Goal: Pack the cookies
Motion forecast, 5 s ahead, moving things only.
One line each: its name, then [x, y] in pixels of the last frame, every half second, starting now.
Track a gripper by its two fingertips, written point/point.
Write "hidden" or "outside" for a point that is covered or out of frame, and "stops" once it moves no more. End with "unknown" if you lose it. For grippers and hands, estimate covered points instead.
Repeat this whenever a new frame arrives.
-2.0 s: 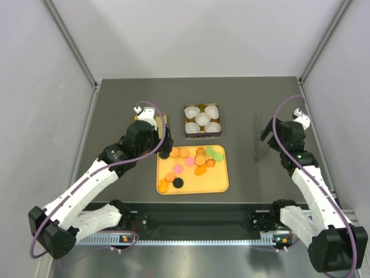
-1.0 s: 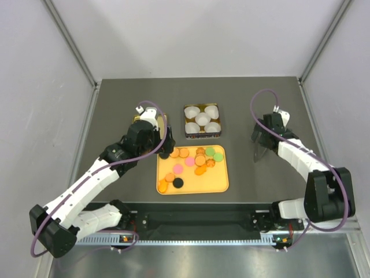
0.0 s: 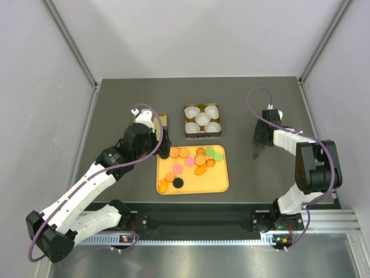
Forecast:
metal tongs: [260, 137] [257, 127] [238, 129] [223, 153] [215, 165] [212, 167] [210, 169] [211, 165] [215, 151] [203, 125] [202, 122]
round orange cookie: [200, 160] [200, 160] [200, 160] [200, 160] [200, 160] [200, 160] [200, 160] [199, 156] [199, 138] [194, 115] [193, 112]
robot's right gripper: [256, 140]/[265, 142] [254, 132]/[262, 133] [236, 134]/[243, 133] [218, 160]/[224, 157] [216, 169]/[223, 165] [214, 173]/[221, 168] [213, 174]/[221, 169] [213, 170]/[219, 166] [216, 155]/[221, 152] [205, 128]/[211, 126] [203, 123]/[209, 122]

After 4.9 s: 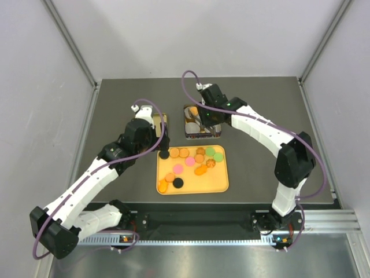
metal tongs: [202, 122] [201, 120] [201, 118] [204, 133] [208, 159] [214, 169] stops
robot's right gripper: [203, 124]/[209, 122] [201, 123]/[208, 121] [200, 123]/[209, 121] [209, 119]/[217, 116] [206, 166]/[213, 161] [215, 175]/[223, 171] stops

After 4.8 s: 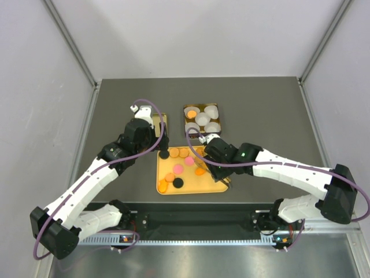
metal tongs: [212, 170] [214, 170] [216, 171] [217, 170] [217, 167] [218, 159] [215, 137] [217, 124] [220, 116] stops
round orange cookie: [199, 158] [200, 159] [202, 159] [202, 159] [202, 158] [202, 150] [201, 127] [206, 114] [212, 108] [212, 109] [212, 111]
robot's right gripper: [214, 175]/[221, 171] [215, 174]/[222, 170] [218, 175]/[224, 172] [218, 175]/[225, 171] [220, 172]/[225, 169] [221, 164]/[225, 161] [218, 142]/[223, 140] [217, 125]/[222, 124] [221, 121]/[226, 120] stops

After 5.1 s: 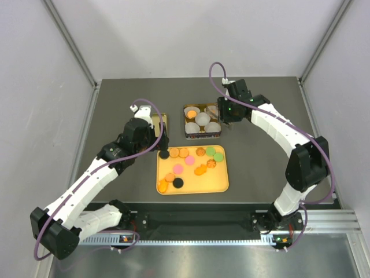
metal tongs: [220, 116] [224, 124] [217, 145] [213, 158] [213, 158] [213, 159] [213, 159] [213, 155] [215, 146] [216, 127] [213, 124]
orange swirl cookie: [201, 152] [201, 152] [201, 152] [201, 152] [201, 152] [200, 153] [200, 154] [199, 149] [200, 139] [204, 121] [203, 119]
robot's right gripper: [220, 121]/[228, 120] [224, 129]/[232, 128] [215, 161]/[222, 158] [214, 163]/[221, 160] [214, 163]/[221, 160] [214, 165]/[221, 162] [215, 165]/[220, 163] [215, 161]/[220, 159] [216, 151]/[221, 149] [219, 130]/[225, 129] [214, 128]/[219, 127]

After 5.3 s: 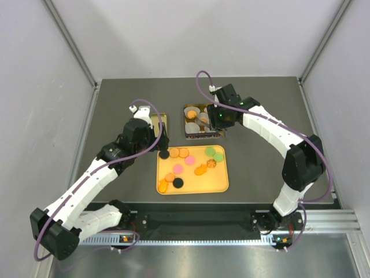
metal tongs: [211, 125] [216, 123] [223, 141] [223, 157] [222, 157] [222, 157] [223, 159] [223, 158] [222, 155] [212, 139] [205, 131]
round green cookie: [210, 152] [210, 152] [210, 152] [210, 152] [210, 152] [210, 152] [210, 152] [210, 151] [209, 148] [199, 130] [193, 122]
robot's right gripper: [212, 128]/[220, 126] [217, 121]/[225, 119] [224, 153]/[231, 151] [224, 161]/[232, 159] [223, 161]/[230, 158] [223, 161]/[230, 158] [224, 164]/[231, 161] [224, 164]/[230, 161] [224, 159]/[229, 157] [218, 144]/[224, 142] [204, 134]/[210, 132]

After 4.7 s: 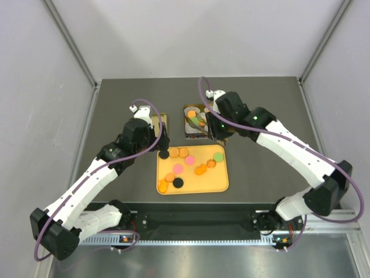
metal tongs: [207, 131] [204, 131] [202, 131] [202, 132] [204, 132] [216, 127] [229, 143] [232, 159] [231, 161] [230, 163] [230, 166]
round green cookie: [194, 121] [192, 122] [191, 123] [192, 126] [191, 129] stops
robot's right gripper: [210, 135]/[216, 133] [203, 135]/[209, 132] [203, 133]/[209, 131] [204, 136]/[210, 134] [204, 137]/[211, 134] [215, 127]/[223, 124] [233, 153]/[241, 151] [233, 165]/[239, 163] [232, 166]/[239, 163] [232, 168]/[239, 165] [233, 171]/[240, 167]

